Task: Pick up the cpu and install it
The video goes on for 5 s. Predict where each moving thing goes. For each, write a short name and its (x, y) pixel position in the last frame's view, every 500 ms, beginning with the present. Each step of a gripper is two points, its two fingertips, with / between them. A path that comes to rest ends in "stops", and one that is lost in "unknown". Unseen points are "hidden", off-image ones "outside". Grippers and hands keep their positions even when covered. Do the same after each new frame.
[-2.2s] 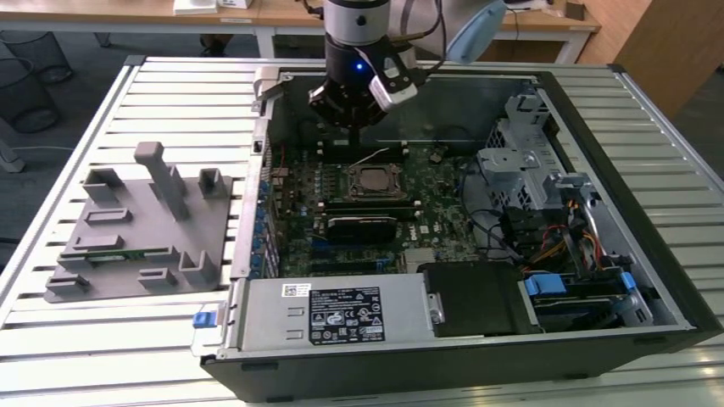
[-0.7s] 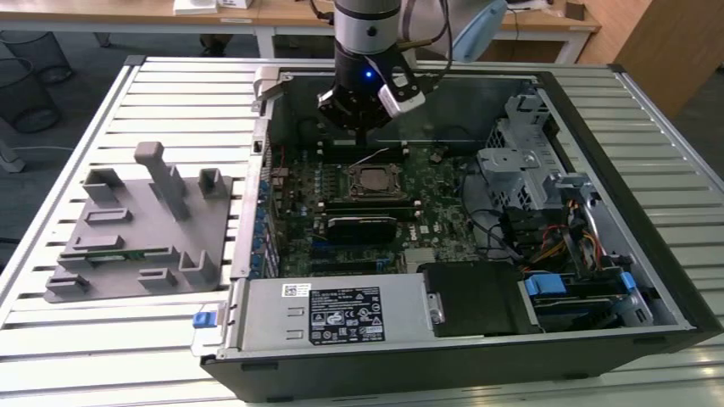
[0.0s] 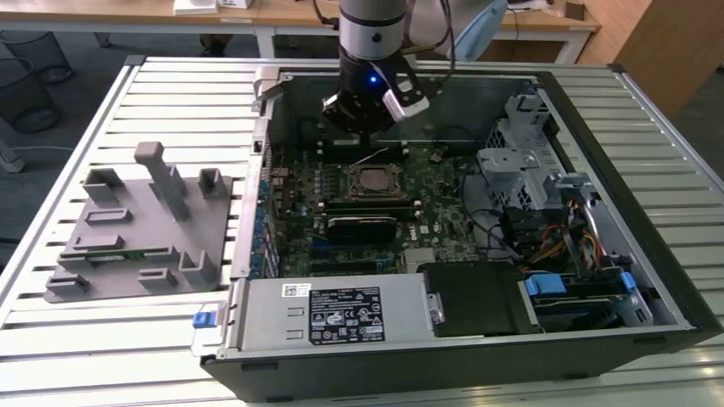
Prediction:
gripper: (363, 154)/(362, 154) (364, 155)/(364, 155) (366, 155)/(366, 155) (368, 156)/(367, 156) (370, 157)/(369, 157) (372, 158)/(371, 158) (374, 159)/(373, 159) (376, 161)/(375, 161) (377, 162)/(377, 162) stops

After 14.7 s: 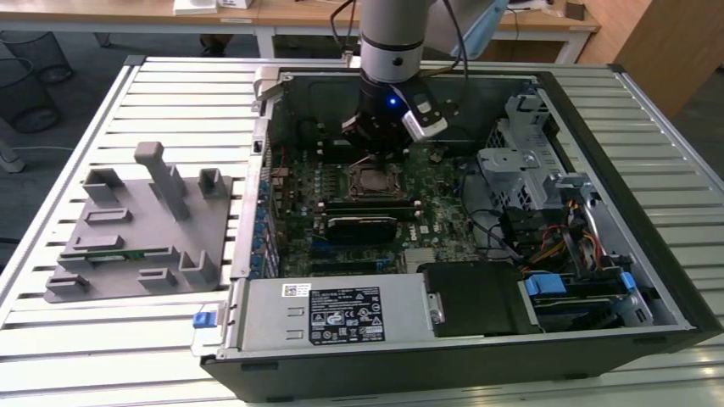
gripper: (377, 174)/(376, 174) (375, 171)/(374, 171) (374, 164)/(374, 164) (373, 163)/(373, 163) (371, 163)/(371, 163) (370, 163)/(369, 163) (368, 158)/(368, 158) stops

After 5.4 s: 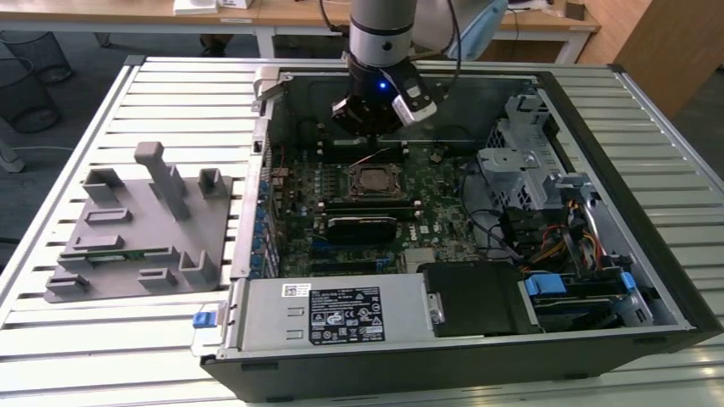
gripper: (369, 156)/(369, 156) (371, 156)/(370, 156) (373, 158)/(373, 158) (375, 159)/(374, 159) (375, 162)/(375, 162) (376, 164)/(376, 164) stops

